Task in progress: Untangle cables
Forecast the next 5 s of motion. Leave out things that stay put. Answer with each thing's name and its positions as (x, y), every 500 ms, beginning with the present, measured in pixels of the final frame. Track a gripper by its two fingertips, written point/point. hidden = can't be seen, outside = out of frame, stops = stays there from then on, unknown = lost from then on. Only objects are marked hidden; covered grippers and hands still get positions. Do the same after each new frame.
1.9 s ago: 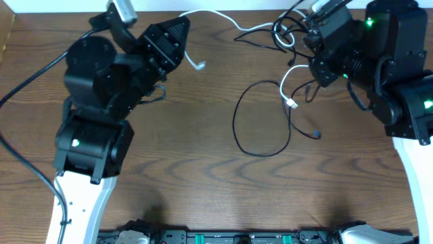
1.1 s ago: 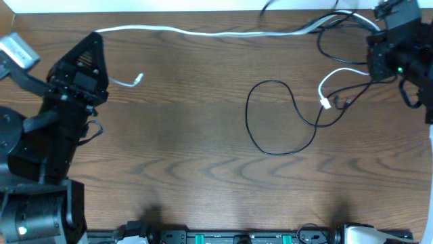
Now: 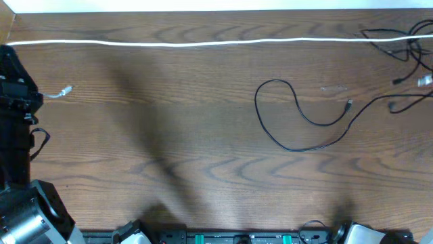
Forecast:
white cable: (220, 43) (159, 108) (83, 80) (260, 102) (247, 102) (250, 98) (317, 107) (389, 139) (390, 146) (398, 146) (401, 146)
long black cable: (328, 114) (345, 125) (345, 129) stops
short black cable: (405, 47) (402, 119) (401, 136) stops
robot's left gripper: (8, 51)/(8, 49) outside (65, 31)/(66, 30) (233, 27)/(233, 26) (243, 40)/(243, 40) (249, 39)/(249, 38) (246, 45)/(246, 40) (241, 51)/(240, 49) (242, 47)/(241, 46) (242, 46)/(241, 46) (242, 49)/(240, 50)
robot's right gripper: outside outside (381, 51)/(424, 40) (294, 82)/(318, 53) (258, 85)/(275, 54) (262, 68)/(262, 68) (348, 27)/(348, 27) outside outside outside (417, 82)/outside

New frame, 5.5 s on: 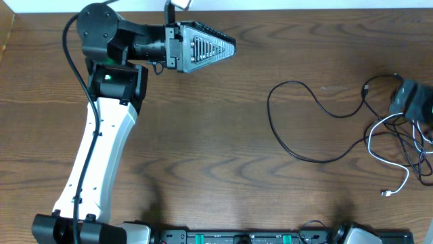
white cable: (401, 146) (401, 146) (401, 146) (401, 146) (398, 130) (392, 118) (386, 114) (386, 114) (386, 114) (382, 112) (407, 118)
robot's right gripper: (394, 95)/outside (378, 140)/(407, 168) (379, 154)/(392, 183) (378, 149)/(388, 166) (382, 143)/(382, 143) (408, 87)/(408, 87) (395, 101)/(415, 119) (375, 108)/(391, 112) (373, 109)/(389, 113) (377, 116)/(377, 117) (414, 74)/(414, 74)

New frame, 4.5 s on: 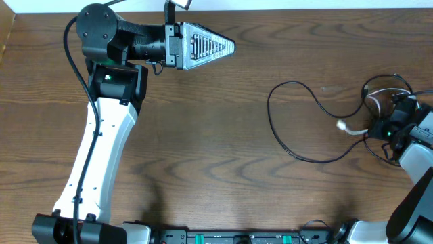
white cable: (382, 112) (407, 118) (424, 136) (431, 148) hidden hidden hidden hidden hidden hidden hidden
long black cable: (345, 129) (345, 129) (345, 129) (345, 129) (345, 129) (345, 129) (345, 129) (344, 128) (336, 124) (327, 108) (326, 98)
short black cable: (401, 136) (401, 136) (401, 136) (401, 136) (401, 136) (399, 136) (399, 136) (398, 135) (394, 121) (367, 58) (371, 35)
robot's left gripper: (234, 47)/(231, 46) (233, 47)/(231, 46) (234, 47)/(231, 46) (235, 48)/(233, 47) (235, 47)/(233, 47) (235, 47)/(233, 47) (235, 48)/(233, 47) (231, 45)/(229, 45) (231, 45)/(229, 44) (231, 43)/(229, 44) (233, 39)/(233, 35)
robot's right gripper: (377, 116)/(377, 117) (414, 74)/(414, 74) outside outside (427, 124)/outside (409, 132)/(426, 148) (398, 129)/(421, 143) (397, 134)/(425, 132) (399, 131)/(399, 131) (387, 44)/(387, 44) outside

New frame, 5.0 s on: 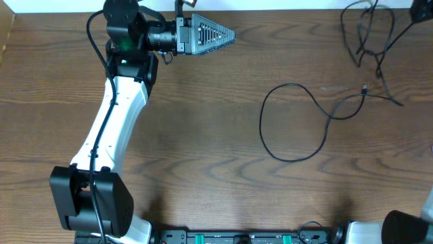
long black cable: (326, 98) (321, 95) (314, 94) (307, 89) (303, 87) (299, 87) (291, 88) (262, 93) (242, 104) stops
short black cable: (371, 35) (365, 24) (321, 20) (278, 27) (267, 32) (258, 36) (257, 35) (237, 24) (152, 91) (137, 103) (139, 102)
robot's left gripper: (233, 39)/(233, 35) (266, 52)/(268, 48) (268, 50)/(271, 48) (268, 51)/(270, 50) (238, 37)/(240, 41) (243, 26)/(245, 28) (216, 19)/(216, 20) (141, 18)/(141, 18) (102, 11)/(103, 11) (119, 12)/(120, 13) (119, 11)/(119, 11)
robot's right gripper: outside outside outside outside outside outside outside outside (411, 26)/(428, 26) (315, 30)/(345, 21) (245, 49)/(272, 38)

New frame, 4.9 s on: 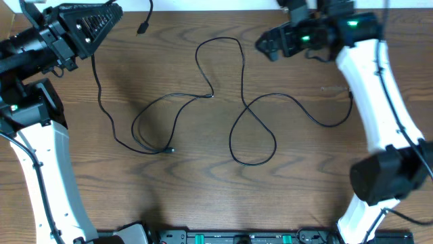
long black cable: (239, 105) (239, 105) (239, 105) (272, 97) (320, 93) (358, 95) (367, 97) (371, 98) stops
short black cable: (139, 102) (139, 102) (139, 102) (142, 100) (152, 97) (168, 96) (184, 98) (190, 101) (192, 102) (186, 107) (181, 110)
robot's left gripper: (119, 11)/(119, 12) (120, 13)/(120, 14) (122, 17)/(122, 17) (123, 17)/(123, 17) (143, 19)/(143, 19) (170, 23)/(170, 23) (238, 31)/(238, 31) (255, 37)/(255, 37) (254, 43)/(254, 43) (245, 45)/(245, 45) (232, 59)/(236, 60)
robot's right gripper: (256, 45)/(284, 32) (197, 67)/(222, 55) (203, 74)/(205, 73) (280, 22)/(280, 22) outside outside outside outside (343, 64)/(371, 60) (299, 103)/(310, 99) (295, 111)/(299, 110)

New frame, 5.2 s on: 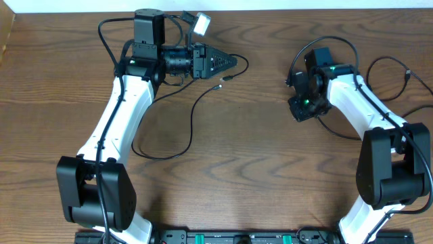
long black cable: (372, 98) (372, 98) (372, 98) (376, 99) (384, 100) (393, 100) (402, 99) (407, 100) (408, 104) stops
robot's left gripper: (231, 59)/(236, 61) (231, 60)/(235, 62) (231, 60)/(236, 62) (230, 61)/(236, 63) (230, 59)/(235, 62) (230, 59)/(235, 61) (230, 59)/(235, 61) (242, 64)/(249, 67) (243, 65)/(250, 68) (246, 71)/(254, 72) (209, 110)/(223, 112)
robot's right gripper: (295, 115)/(297, 114) (313, 113)/(313, 113) (312, 118)/(312, 118) (314, 117)/(314, 117) (332, 116)/(332, 116) (364, 115)/(364, 115) (400, 120)/(400, 120) (423, 130)/(423, 130) outside outside (389, 39)/(428, 33)

